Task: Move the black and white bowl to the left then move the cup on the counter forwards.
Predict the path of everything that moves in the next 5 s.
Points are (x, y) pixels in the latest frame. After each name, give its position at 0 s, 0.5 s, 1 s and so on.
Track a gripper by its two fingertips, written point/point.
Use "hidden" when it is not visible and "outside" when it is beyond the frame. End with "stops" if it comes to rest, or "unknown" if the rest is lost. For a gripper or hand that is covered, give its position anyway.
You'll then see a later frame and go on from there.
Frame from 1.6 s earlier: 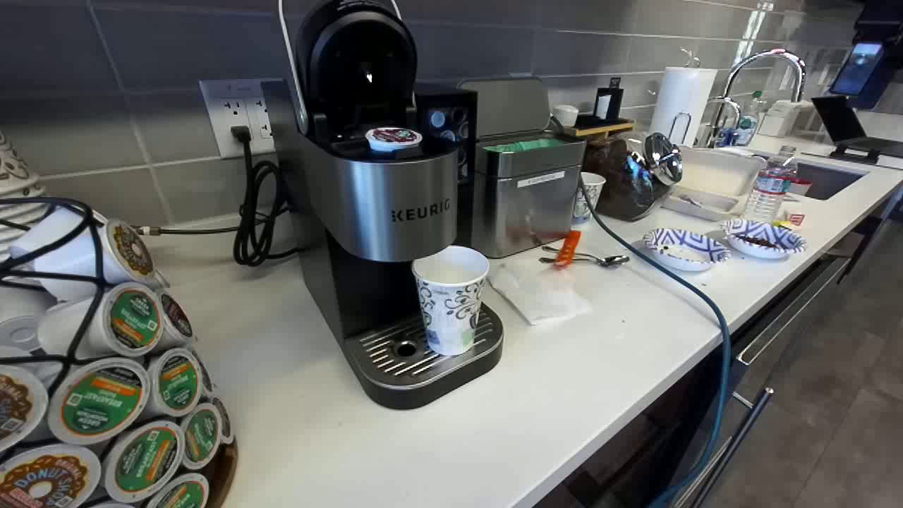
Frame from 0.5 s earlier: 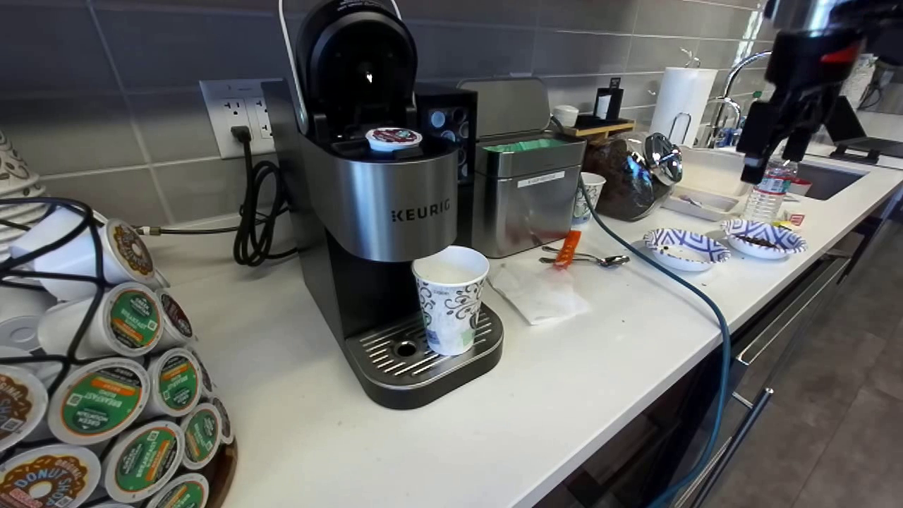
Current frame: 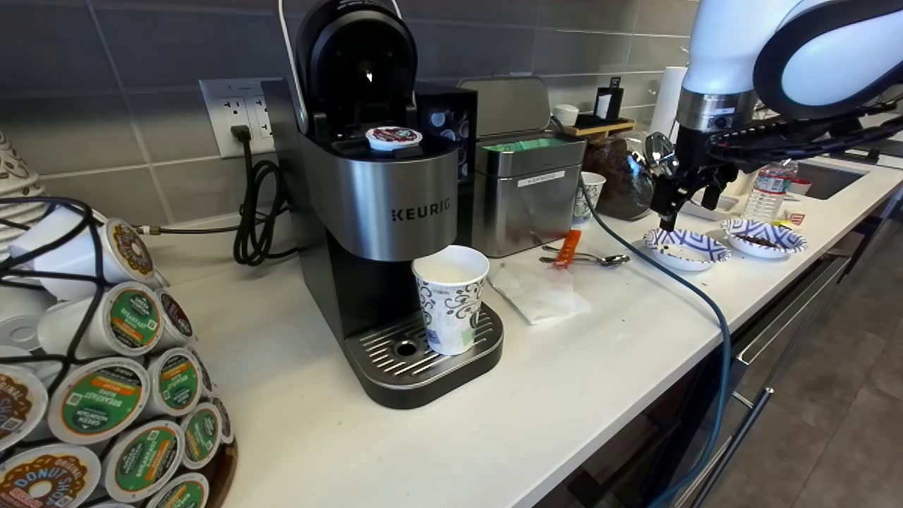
patterned paper bowl: (686, 250) (686, 250) (685, 249) (680, 242) (675, 235) (666, 232) (637, 243) (610, 255) (573, 261) (545, 263) (534, 271)
gripper: (707, 207)/(668, 228) (703, 205)/(665, 225) (687, 230)/(654, 248) (667, 246)/(652, 255) (657, 246)/(655, 248) (648, 221)/(647, 221) (613, 241)/(612, 242) (606, 252)/(606, 253) (571, 268)/(571, 269) (532, 280)/(532, 281) (510, 269)/(513, 296)

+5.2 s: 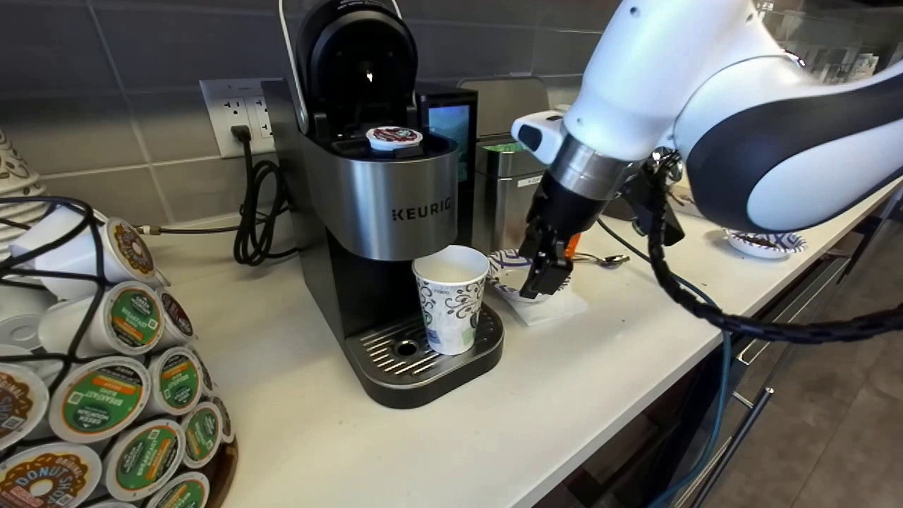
gripper: (523, 256)/(526, 292) (624, 218)/(616, 254) (640, 205)/(635, 239) (644, 181)/(657, 215) (640, 167)/(655, 200) (641, 148)/(667, 181) (667, 116)/(692, 145) (652, 122)/(677, 151) (614, 155)/(642, 181) (608, 171)/(628, 188) (594, 173)/(609, 186)

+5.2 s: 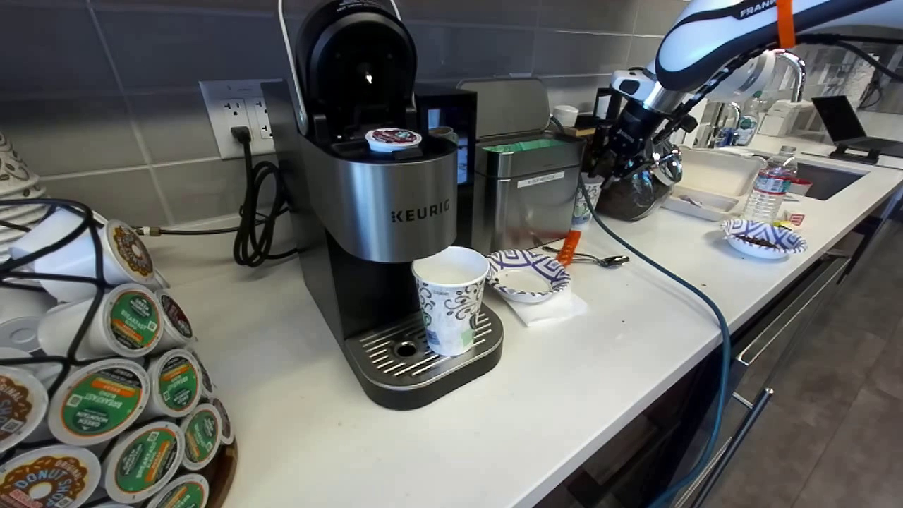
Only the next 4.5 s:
patterned paper cup: (584, 198) (583, 198) (584, 199) (612, 187) (644, 193) (678, 207) (701, 221) (694, 219) (679, 230) (677, 237)
gripper: (592, 178)/(604, 188) (593, 188)/(594, 189) (598, 183)/(599, 184) (627, 164)/(628, 164) (656, 165)/(657, 166) (692, 189)/(693, 190) (727, 213)/(727, 215) (716, 211)/(717, 213) (697, 223)/(698, 224) (694, 230)/(696, 232)

